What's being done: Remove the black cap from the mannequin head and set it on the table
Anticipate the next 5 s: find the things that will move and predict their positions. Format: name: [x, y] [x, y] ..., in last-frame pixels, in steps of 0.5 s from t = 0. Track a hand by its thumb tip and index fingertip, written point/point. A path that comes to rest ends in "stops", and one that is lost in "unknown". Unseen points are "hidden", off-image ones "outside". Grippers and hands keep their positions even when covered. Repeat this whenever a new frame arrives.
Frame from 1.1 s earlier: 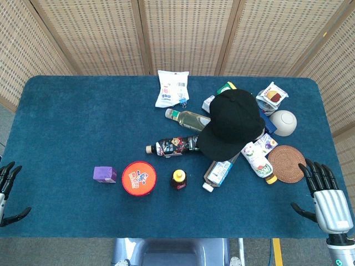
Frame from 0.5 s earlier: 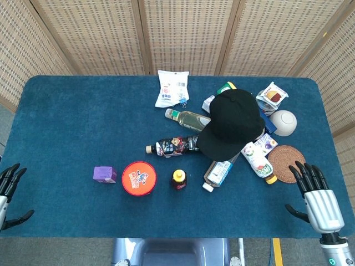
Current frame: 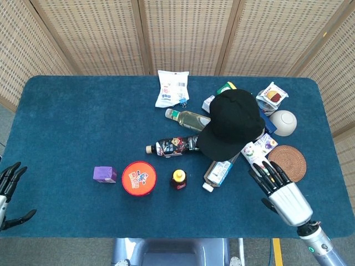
black baseball cap: [231, 124] [231, 124] [231, 124] [231, 124] [231, 124] [231, 124] [229, 123] [229, 118] [235, 106] [246, 86] [251, 87]
left robot hand: [36, 211]/[27, 167] [35, 210]/[25, 167] [32, 211]/[21, 168] [29, 211]/[17, 168] [28, 212]/[16, 167] [29, 212]/[17, 167] [30, 211]/[18, 167] [30, 211]/[18, 167] [30, 211]/[19, 166] [32, 212]/[22, 167] [33, 212]/[23, 167]
right robot hand: [262, 199]/[250, 171] [243, 183]/[228, 163] [228, 168]/[216, 154] [223, 161]/[211, 149] [221, 157]/[209, 148] [220, 155]/[212, 150] [220, 154]/[211, 150] [219, 145]/[210, 141] [222, 127]/[213, 121] [233, 106]/[224, 99] [242, 110]/[233, 104]

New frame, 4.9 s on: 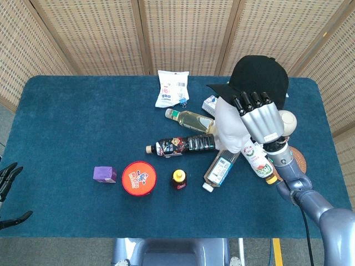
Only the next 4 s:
black baseball cap: [254, 84] [241, 100] [189, 116] [168, 137] [176, 151] [189, 154] [193, 155] stops
right robot hand: [243, 105]/[235, 98] [237, 131]/[227, 128] [190, 152]/[179, 152] [164, 167]/[153, 169] [165, 176]/[155, 180] [168, 178]/[156, 177] [181, 187]/[168, 187] [209, 188]/[197, 186] [263, 173]/[248, 147]

